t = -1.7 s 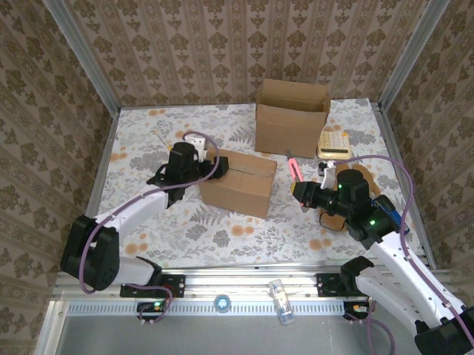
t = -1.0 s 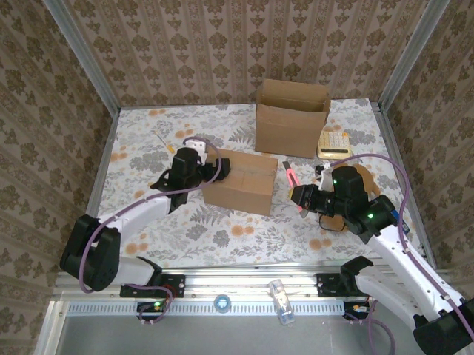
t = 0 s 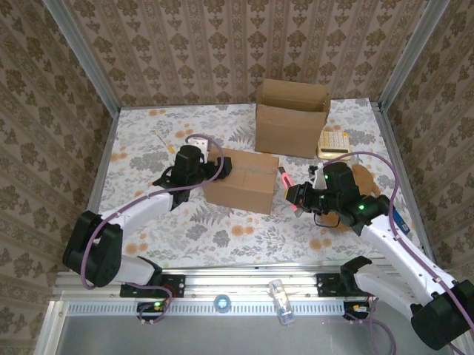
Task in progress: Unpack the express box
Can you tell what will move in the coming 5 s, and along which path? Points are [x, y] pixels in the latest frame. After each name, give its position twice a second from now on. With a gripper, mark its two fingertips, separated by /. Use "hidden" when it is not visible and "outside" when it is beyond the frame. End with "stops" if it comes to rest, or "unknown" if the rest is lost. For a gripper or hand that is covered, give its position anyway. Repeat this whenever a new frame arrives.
pink utility knife: [290, 192] [290, 189] [290, 189] [288, 190] [286, 191] [285, 195] [283, 200] [282, 204] [280, 208] [279, 214] [283, 219]
robot's right gripper: [285, 195]/[287, 197] [285, 192]/[288, 194] [285, 193]/[287, 195] [282, 194]/[285, 196] [280, 197]/[283, 198] [278, 202]/[280, 203] [275, 208]/[278, 209] [274, 211]/[277, 213] [272, 217]/[274, 219] [270, 222]/[273, 224] [278, 229]/[281, 230]

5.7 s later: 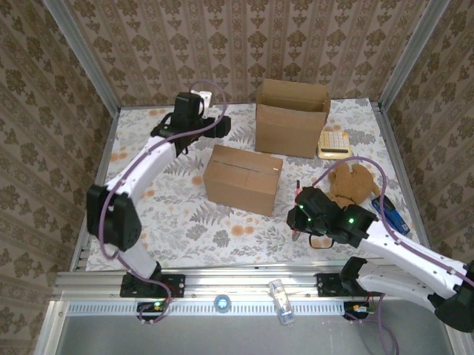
taped cardboard express box: [243, 180] [243, 180] [238, 186] [235, 198] [237, 196] [236, 201] [234, 202] [234, 202] [234, 202] [234, 202] [233, 197]
pink utility knife: [297, 211] [287, 209] [281, 195] [267, 172] [243, 151] [227, 149] [225, 139] [270, 165] [294, 185] [286, 196] [280, 193]
robot's left gripper: [201, 120]/[225, 123] [203, 132]/[224, 135] [198, 153]/[218, 155] [189, 176]/[211, 179] [181, 199]/[205, 202] [178, 207]/[204, 210] [183, 209]/[209, 213] [177, 188]/[205, 194] [186, 174]/[212, 177] [197, 176]/[221, 180] [199, 174]/[222, 177]
robot's right gripper: [291, 218]/[294, 219] [281, 215]/[285, 216] [277, 200]/[280, 201] [265, 176]/[268, 177] [241, 158]/[244, 158] [225, 161]/[227, 160] [222, 146]/[225, 145] [267, 156]/[271, 155] [295, 202]/[299, 202] [283, 206]/[286, 206] [275, 204]/[278, 204]

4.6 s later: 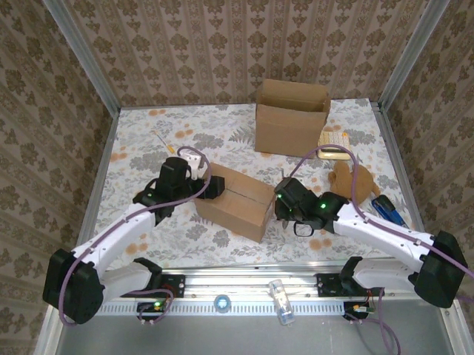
taped cardboard express box: [234, 202] [233, 194] [232, 190] [231, 187] [231, 186] stops
pink utility knife: [284, 199] [279, 191] [278, 183] [277, 178] [278, 184] [279, 190] [281, 196] stops
robot's left gripper: [198, 176]/[222, 181] [197, 172]/[221, 175] [196, 167]/[220, 170] [196, 167]/[220, 168] stops
robot's right gripper: [280, 206]/[283, 207] [274, 197]/[278, 198] [273, 184]/[276, 185] [272, 184]/[276, 184] [281, 184]/[284, 184] [276, 203]/[279, 204] stops

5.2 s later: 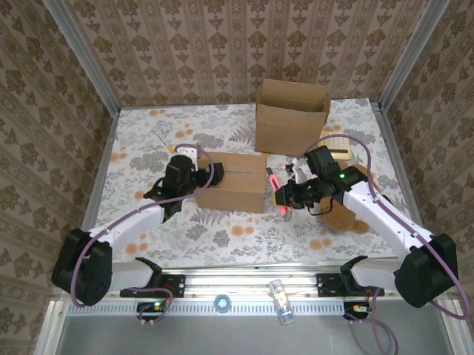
pink utility knife: [278, 194] [278, 198] [277, 203] [276, 208] [277, 212] [282, 212] [287, 212] [289, 212] [287, 212] [283, 212] [279, 212]
robot's left gripper: [196, 166]/[218, 166] [196, 166]/[219, 166] [196, 166]/[219, 166] [196, 166]/[219, 166] [197, 165]/[219, 165] [197, 164]/[220, 164] [197, 165]/[220, 165] [196, 166]/[220, 167] [192, 165]/[217, 168] [187, 154]/[213, 158] [186, 188]/[187, 188]
robot's right gripper: [274, 203]/[276, 204] [273, 208]/[275, 209] [272, 213]/[274, 214] [269, 218]/[272, 219] [270, 223]/[273, 224] [276, 226]/[279, 226] [284, 223]/[287, 224] [282, 218]/[284, 219] [280, 218]/[283, 220] [275, 214]/[284, 220] [279, 211]/[297, 218]

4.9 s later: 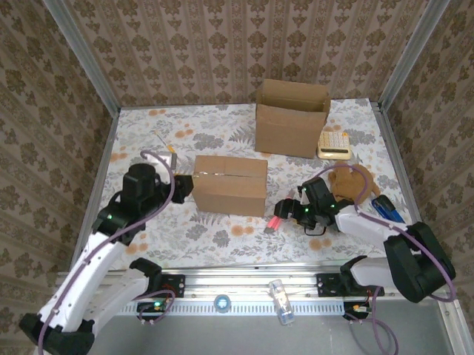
robot's left gripper: [183, 176]/[192, 177] [196, 212]/[197, 212] [204, 201]/[204, 201] [200, 186]/[200, 186] [182, 189]/[198, 184] [193, 184]/[212, 175] [194, 177]/[211, 166] [198, 176]/[212, 167] [199, 175]/[212, 166] stops
robot's right gripper: [276, 212]/[294, 219] [274, 182]/[295, 182] [248, 155]/[268, 152] [237, 170]/[255, 169] [238, 168]/[256, 168] [238, 168]/[256, 168] [238, 169]/[257, 168] [238, 172]/[259, 168] [238, 177]/[262, 163] [237, 176]/[260, 159] [241, 173]/[259, 160]

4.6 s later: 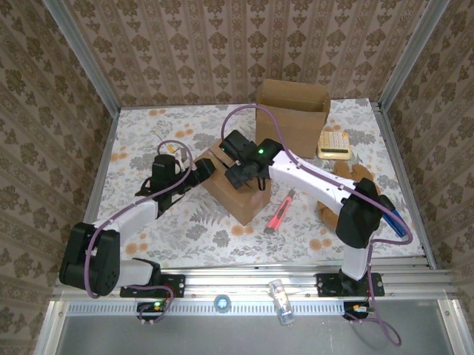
taped cardboard express box: [235, 181] [235, 179] [236, 178] [237, 176] [238, 176] [240, 175] [242, 175] [237, 178] [229, 188] [228, 187] [226, 186]
robot's left gripper: [199, 176]/[214, 166] [201, 178]/[216, 167] [203, 178]/[217, 168] [203, 178]/[218, 169] [204, 178]/[219, 169] [204, 175]/[220, 167] [204, 166]/[221, 158] [197, 169]/[214, 162] [200, 184]/[216, 176] [203, 180]/[219, 173] [183, 158]/[210, 160]
robot's right gripper: [238, 176]/[260, 159] [242, 172]/[260, 159] [244, 164]/[258, 153] [248, 145]/[262, 134] [245, 147]/[259, 137] [247, 148]/[256, 140] [252, 149]/[255, 146] [252, 151]/[252, 151] [246, 171]/[246, 171] [246, 173]/[246, 173] [242, 175]/[243, 175]

